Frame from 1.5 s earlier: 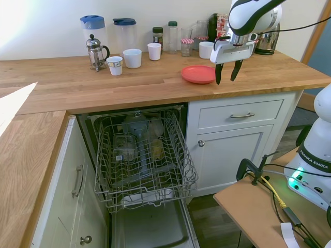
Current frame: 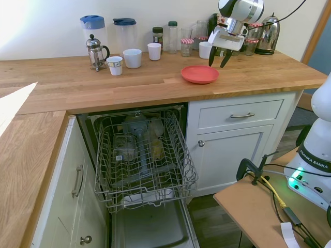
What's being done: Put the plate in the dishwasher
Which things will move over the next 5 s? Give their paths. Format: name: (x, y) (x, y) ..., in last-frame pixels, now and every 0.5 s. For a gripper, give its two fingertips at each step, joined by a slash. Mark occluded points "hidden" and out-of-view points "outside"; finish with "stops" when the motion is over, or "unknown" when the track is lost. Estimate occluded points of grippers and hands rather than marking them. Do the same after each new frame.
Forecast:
red plate: (200, 74) (200, 74) (200, 74) (199, 74) (198, 73) (186, 61) (168, 74) (154, 100) (142, 132) (131, 163) (128, 168)
robot gripper: (210, 66)/(221, 68) (207, 69)/(217, 71) (208, 72)/(215, 71) (209, 71)/(214, 71) (210, 71)/(212, 70) (199, 56)/(201, 56) (182, 63)/(183, 62) (167, 90)/(168, 88) (153, 124)/(154, 122) (140, 158)/(141, 155) (136, 165)/(137, 162)

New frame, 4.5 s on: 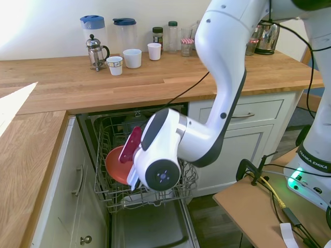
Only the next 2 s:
red plate: (130, 165) (128, 169) (127, 173) (129, 179) (131, 181)
robot gripper: (139, 161)/(140, 158) (136, 165)/(137, 162) (132, 170)/(133, 167) (129, 179)/(135, 165) (114, 153)/(122, 138)

